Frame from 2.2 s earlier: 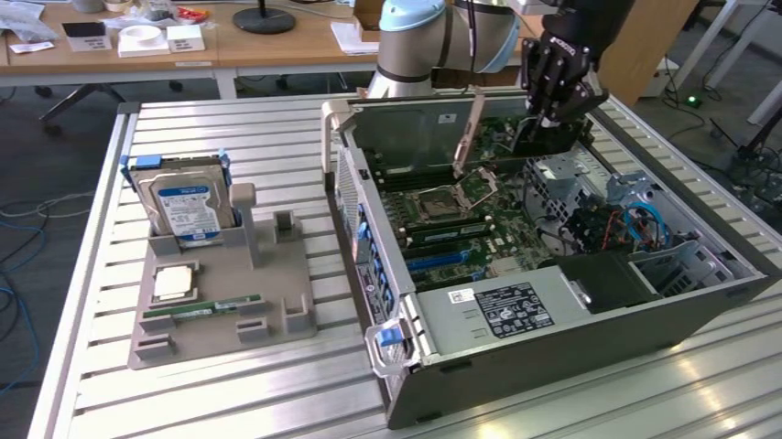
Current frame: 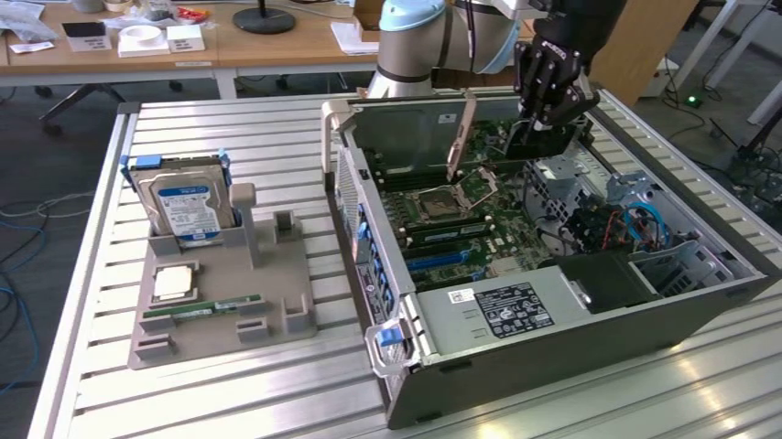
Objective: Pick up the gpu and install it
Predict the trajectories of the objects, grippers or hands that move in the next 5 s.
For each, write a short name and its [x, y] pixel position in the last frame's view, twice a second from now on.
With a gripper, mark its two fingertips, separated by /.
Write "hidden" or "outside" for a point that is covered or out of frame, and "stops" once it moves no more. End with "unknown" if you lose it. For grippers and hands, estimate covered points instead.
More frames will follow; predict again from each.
graphics card with metal bracket: [514, 139] [514, 140] [513, 141] [512, 142] [511, 143] [509, 144] [507, 146] [506, 148] [504, 149] stops
gripper: [521, 133]/[528, 141] [521, 133]/[528, 141] [520, 135]/[526, 143] [518, 138]/[524, 146] [516, 139]/[522, 148] [516, 139]/[522, 148] [515, 140]/[521, 148] [512, 144]/[518, 152] [508, 147]/[514, 156] stops

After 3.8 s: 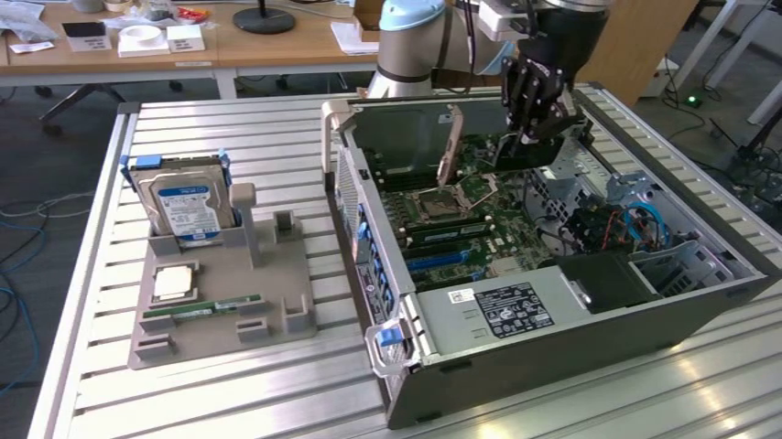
graphics card with metal bracket: [505, 149] [503, 151] [502, 152] [500, 154] [500, 156] [500, 158] [500, 159] [498, 160] [496, 162] [494, 166] [492, 169]
gripper: [510, 146]/[516, 154] [506, 149]/[512, 157] [505, 150]/[511, 158] [505, 150]/[511, 158] [505, 151]/[511, 159] [506, 153]/[512, 162] [505, 155]/[511, 163] [504, 157]/[510, 165] [502, 161]/[508, 169] stops

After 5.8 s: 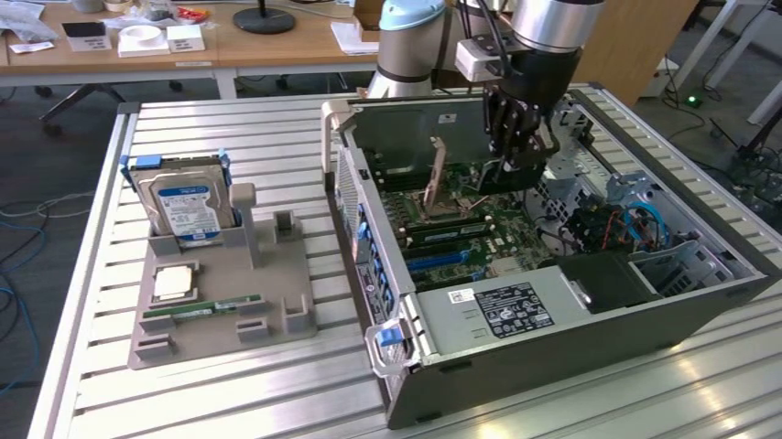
graphics card with metal bracket: [489, 176] [488, 179] [487, 182] [487, 183] [486, 184] [486, 185] [486, 186] [486, 187] [484, 191] [482, 194] [480, 197]
gripper: [494, 172]/[500, 180] [494, 176]/[500, 184] [493, 179]/[499, 187] [492, 181]/[498, 189] [492, 182]/[497, 190] [492, 183]/[497, 191] [493, 185]/[498, 194] [493, 187]/[498, 196] [490, 188]/[496, 197] [487, 192]/[493, 200] [484, 195]/[490, 204]

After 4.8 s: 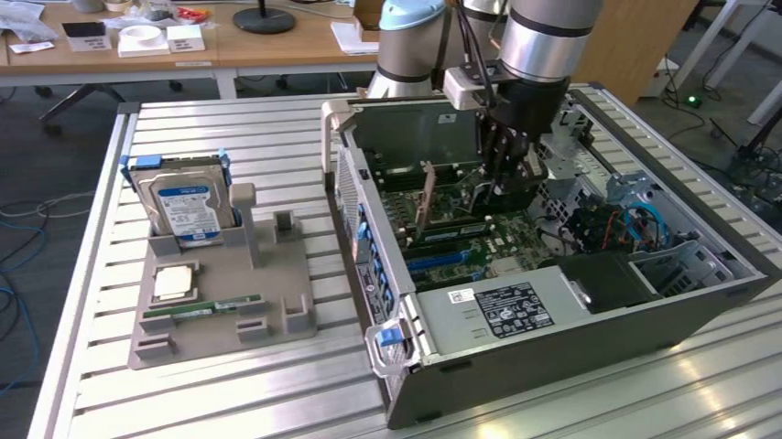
graphics card with metal bracket: [480, 196] [479, 198] [477, 199] [476, 201] [475, 203] [474, 204] [472, 206] [469, 210] [467, 213] stops
gripper: [486, 194]/[491, 203] [483, 197]/[488, 206] [483, 198]/[488, 206] [483, 198]/[488, 207] [481, 201]/[486, 210] [480, 201]/[486, 210] [478, 203]/[483, 212] [475, 206]/[480, 215] [472, 210]/[477, 219] stops

